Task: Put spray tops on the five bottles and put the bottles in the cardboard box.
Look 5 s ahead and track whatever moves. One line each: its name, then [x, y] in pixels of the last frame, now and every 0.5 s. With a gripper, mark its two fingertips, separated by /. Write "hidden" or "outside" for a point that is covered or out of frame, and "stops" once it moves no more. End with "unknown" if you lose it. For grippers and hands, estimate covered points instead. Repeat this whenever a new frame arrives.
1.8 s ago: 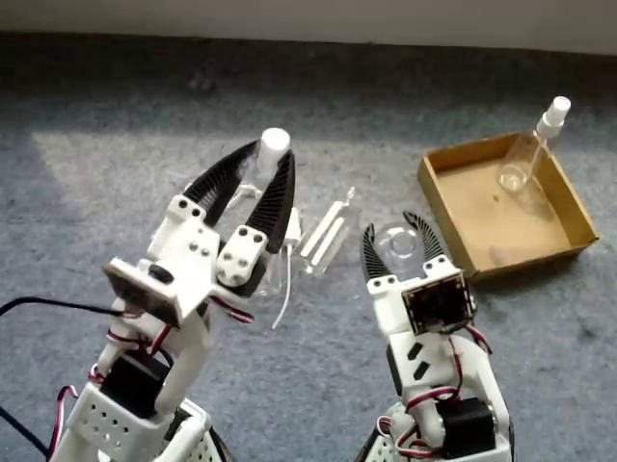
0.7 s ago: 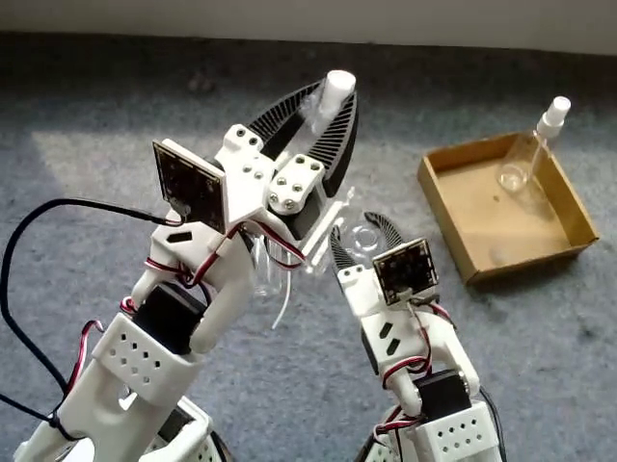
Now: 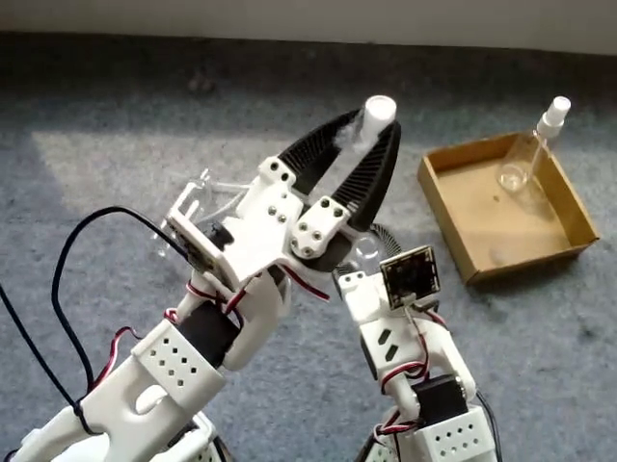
white spray top: [370, 127] [363, 133] [356, 140] [354, 142] [346, 145] [350, 144] [347, 158] [348, 174] [355, 188] [357, 203] [357, 230]
clear plastic bottle: [365, 254] [359, 258] [352, 262] [351, 262] [351, 262] [351, 263] [351, 264] [351, 264] [352, 266] stops
left gripper: [362, 110]/[397, 121] [354, 115]/[387, 126] [347, 119]/[377, 130] [343, 116]/[374, 125] [334, 119]/[364, 128] [338, 119]/[366, 127] [336, 138]/[364, 145] [339, 157]/[366, 163] [348, 173]/[373, 180] [350, 190]/[375, 199] [349, 218]/[374, 231]
right gripper: [339, 236]/[370, 224] [332, 241]/[362, 228] [325, 245]/[355, 232] [324, 245]/[353, 232] [324, 245]/[353, 233] [324, 247]/[352, 234] [324, 248]/[352, 236] [324, 249]/[353, 237] [326, 250]/[356, 237] [330, 254]/[360, 242] [334, 259]/[364, 249]

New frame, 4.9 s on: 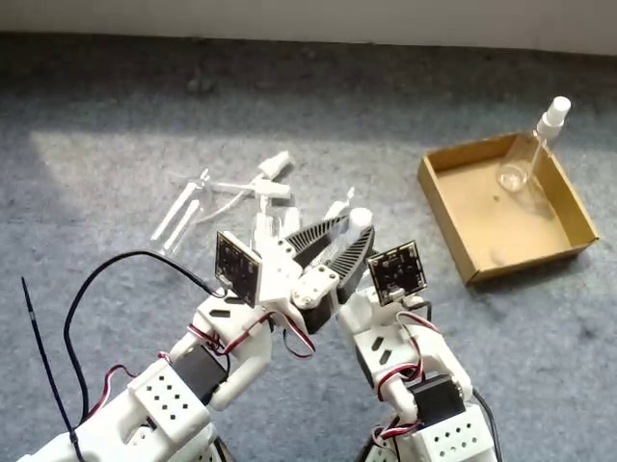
white spray top: [357, 227] [359, 241] [362, 252] [359, 250] [359, 249] [382, 239] [414, 215] [470, 155] [479, 145] [488, 135] [489, 133]
clear plastic bottle: [355, 269] [355, 270] [356, 270] [355, 269] [355, 269] [378, 257] [410, 234] [461, 180] [468, 175] [475, 170] [476, 170]
left gripper: [348, 216]/[373, 227] [352, 229]/[375, 244] [355, 240]/[377, 258] [350, 234]/[377, 259] [349, 237]/[377, 264] [294, 242]/[316, 257] [249, 254]/[265, 260] [240, 286]/[252, 290] [232, 283]/[243, 286] [225, 280]/[235, 282] [222, 278]/[231, 278]
right gripper: [334, 259]/[363, 249] [335, 259]/[365, 248] [335, 260]/[366, 247] [335, 260]/[367, 244] [335, 258]/[371, 241] [353, 237]/[392, 224] [381, 206]/[423, 197] [433, 151]/[480, 146] [449, 142]/[492, 141] [464, 133]/[503, 137] [468, 131]/[505, 138]

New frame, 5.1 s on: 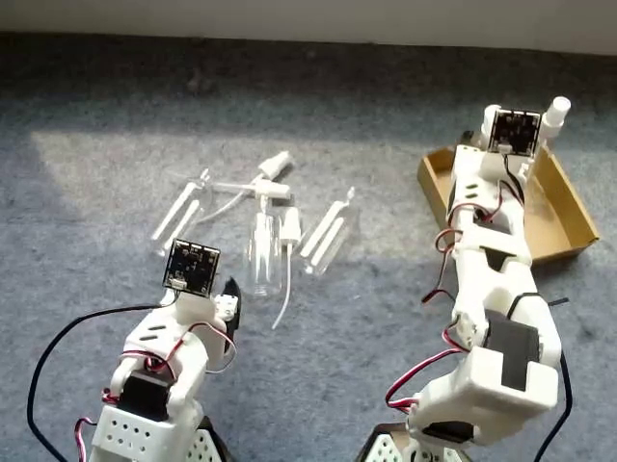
right gripper: [468, 132]/[504, 139] [469, 126]/[506, 134] [467, 124]/[504, 131] [464, 130]/[500, 136] [464, 132]/[501, 138] [466, 133]/[503, 139] [468, 129]/[505, 136] [465, 132]/[505, 138] [464, 134]/[511, 141] [466, 129]/[516, 138] [465, 137]/[517, 146]

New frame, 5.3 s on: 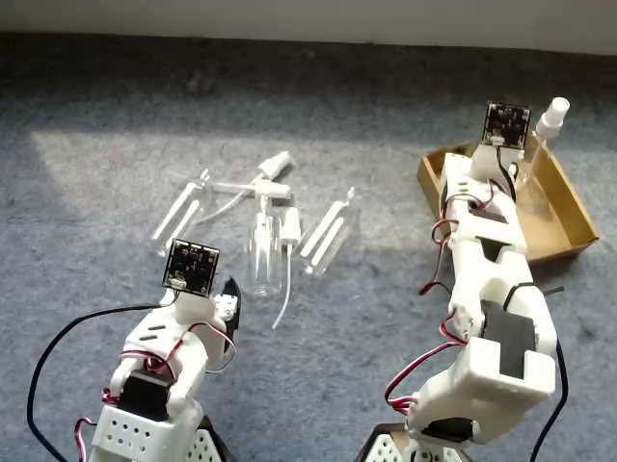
right gripper: [462, 154]/[515, 164] [462, 154]/[515, 164] [462, 154]/[519, 165] [467, 133]/[526, 142] [476, 113]/[539, 122] [486, 93]/[552, 102] [451, 99]/[515, 102] [385, 123]/[446, 117] [352, 164]/[408, 155] [328, 208]/[379, 197] [339, 229]/[385, 214]

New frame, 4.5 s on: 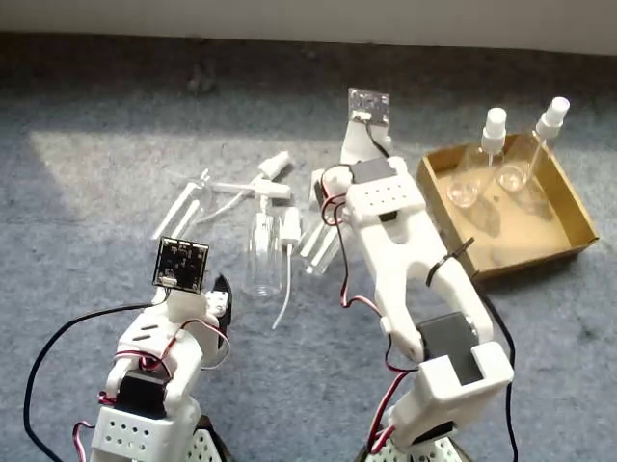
clear plastic bottle: [329, 233] hidden hidden hidden [372, 241] [372, 241] [375, 239] [381, 236] [388, 232] [411, 206] [411, 200]
left gripper: [211, 274]/[221, 274] [211, 274]/[221, 274] [211, 274]/[221, 274] [211, 274]/[221, 274] [211, 274]/[221, 274] [211, 274]/[221, 274] [211, 274]/[221, 274] [211, 274]/[221, 274] [211, 274]/[221, 274] [211, 274]/[221, 274] [196, 263]/[206, 263]
right gripper: [328, 208]/[379, 197] [339, 229]/[385, 214] [351, 250]/[391, 231] [352, 248]/[390, 224] [354, 245]/[388, 218] [351, 243]/[379, 218] [351, 241]/[376, 217] [358, 239]/[383, 214] [365, 236]/[390, 211] [380, 203]/[412, 177] [386, 217]/[426, 192]

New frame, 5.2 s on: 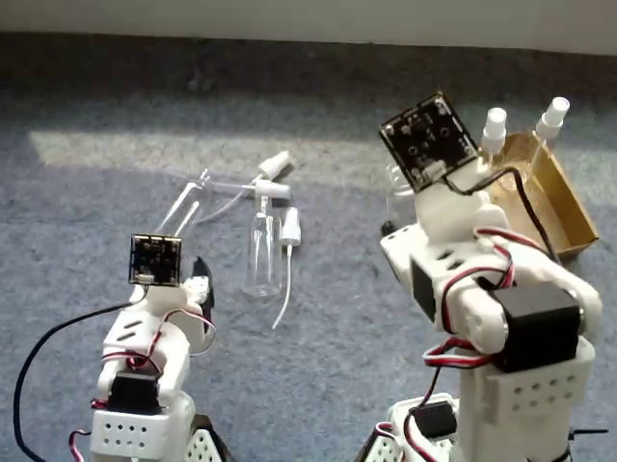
clear plastic bottle: [409, 200] [414, 245] [410, 236] [410, 241] [403, 249] [398, 251] [395, 251] [394, 251] [394, 251] [384, 252] [376, 253]
clear plastic bottle: [264, 248] [264, 248] [264, 248] [264, 248] [264, 248] [264, 248] [264, 248] [263, 249] [262, 249] [252, 247] [246, 245]
left gripper: [188, 257]/[199, 257] [166, 254]/[176, 253] [145, 261]/[156, 260] [194, 252]/[206, 254] [257, 233]/[277, 239] [271, 225]/[297, 232] [273, 220]/[304, 228] [275, 221]/[304, 229] [277, 224]/[303, 231] [285, 222]/[308, 231] [291, 220]/[312, 230]
right gripper: [388, 227]/[431, 203] [387, 250]/[432, 233] [379, 237]/[428, 230] [379, 239]/[427, 237] [376, 243]/[422, 243] [372, 243]/[419, 243] [368, 243]/[415, 243] [367, 243]/[415, 243] [367, 243]/[415, 243] [357, 245]/[404, 243] [349, 247]/[395, 243]

